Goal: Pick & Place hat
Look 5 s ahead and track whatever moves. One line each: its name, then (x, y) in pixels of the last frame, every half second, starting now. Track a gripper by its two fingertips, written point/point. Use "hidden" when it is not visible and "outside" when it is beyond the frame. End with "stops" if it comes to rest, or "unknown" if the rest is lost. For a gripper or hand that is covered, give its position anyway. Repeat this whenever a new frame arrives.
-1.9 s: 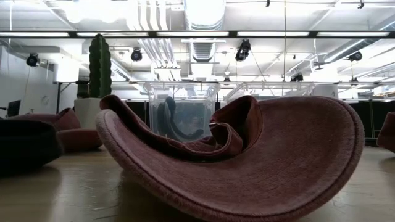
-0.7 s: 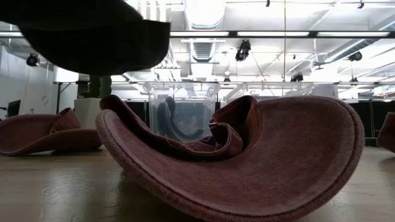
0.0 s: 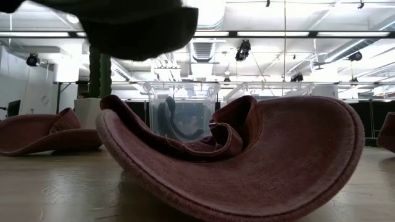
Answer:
dark green visor hat: (120, 22) (172, 7) (189, 9) (189, 39) (190, 68) (187, 93) (182, 102) stops
robot's left gripper: (81, 4)/(82, 4) outside (166, 4)/(166, 4) (165, 35)/(166, 35) (173, 62)/(173, 62) (163, 82)/(163, 82) (160, 92)/(161, 92) (160, 92)/(161, 92) (161, 92)/(162, 91) (158, 93)/(167, 89) (165, 81)/(173, 77)

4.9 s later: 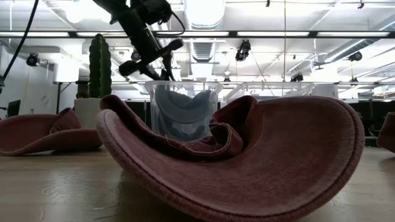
dark green visor hat: (182, 103) (183, 104) (183, 104) (183, 107) (183, 110) (183, 111) stops
robot's left gripper: (163, 84)/(172, 80) (165, 80)/(173, 76) (167, 73)/(175, 69) (171, 59)/(179, 55) (173, 82)/(181, 79) (168, 93)/(176, 91) (179, 97)/(187, 95) (180, 104)/(188, 103) (179, 113)/(186, 113) (182, 99)/(189, 99) (181, 74)/(188, 73)

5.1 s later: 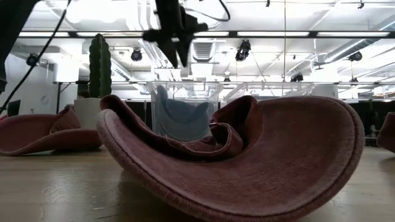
robot's left gripper: (175, 67)/(183, 66) (142, 27)/(150, 26) (90, 51)/(99, 51) (41, 79)/(51, 81) (48, 79)/(57, 81) (56, 80)/(65, 82) (64, 81)/(72, 82) (69, 80)/(77, 81) (70, 79)/(80, 81) (66, 79)/(79, 82) (41, 91)/(58, 97)

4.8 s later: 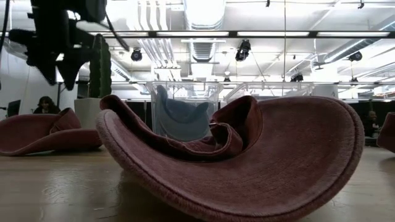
maroon visor hat: (48, 133) (48, 133) (48, 133) (48, 134) (52, 134) (54, 130) (62, 97) (104, 23) (160, 3) (186, 6) (212, 9)
robot's left gripper: (53, 82)/(69, 88) (50, 94)/(67, 97) (55, 115)/(72, 115) (54, 136)/(73, 134) (53, 145)/(74, 141) (70, 138)/(71, 138) (63, 105)/(64, 105) (100, 27)/(101, 27) outside outside outside

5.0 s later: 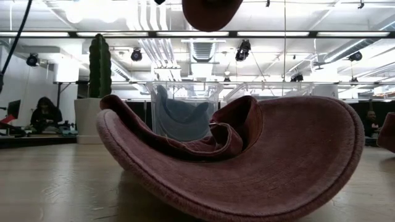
maroon visor hat: (212, 9) (214, 8) (215, 6) (219, 5) (225, 5) (229, 6) (234, 7) (241, 13) (247, 32) (254, 52) (259, 68)
robot's left gripper: outside outside outside outside outside outside outside outside outside (183, 5)/outside (172, 20)/(180, 13)
robot's right gripper: outside outside outside outside outside outside outside outside outside (260, 31)/(260, 31) (260, 61)/(260, 61)

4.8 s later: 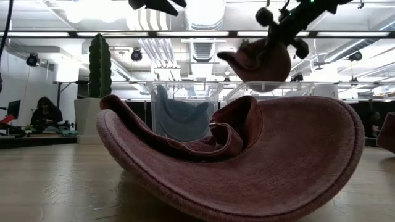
maroon visor hat: (258, 64) (261, 75) (264, 86) (262, 87) (262, 90) (263, 94) (264, 97) (264, 99) (263, 103) (263, 104) (262, 109)
robot's left gripper: (177, 13)/(185, 6) (167, 23)/(174, 17) (166, 22)/(173, 15) (166, 22)/(173, 15) (167, 20)/(174, 14) (167, 20)/(174, 13) (167, 20)/(174, 13) (169, 18)/(176, 10) stops
robot's right gripper: (261, 52)/(261, 52) (261, 73)/(261, 73) (263, 77)/(263, 77) (260, 78)/(260, 78) (261, 80)/(266, 83) (263, 81)/(270, 85) (270, 85)/(276, 87) (269, 82)/(273, 83) (260, 72)/(262, 73) (248, 93)/(249, 93) (248, 107)/(249, 107)

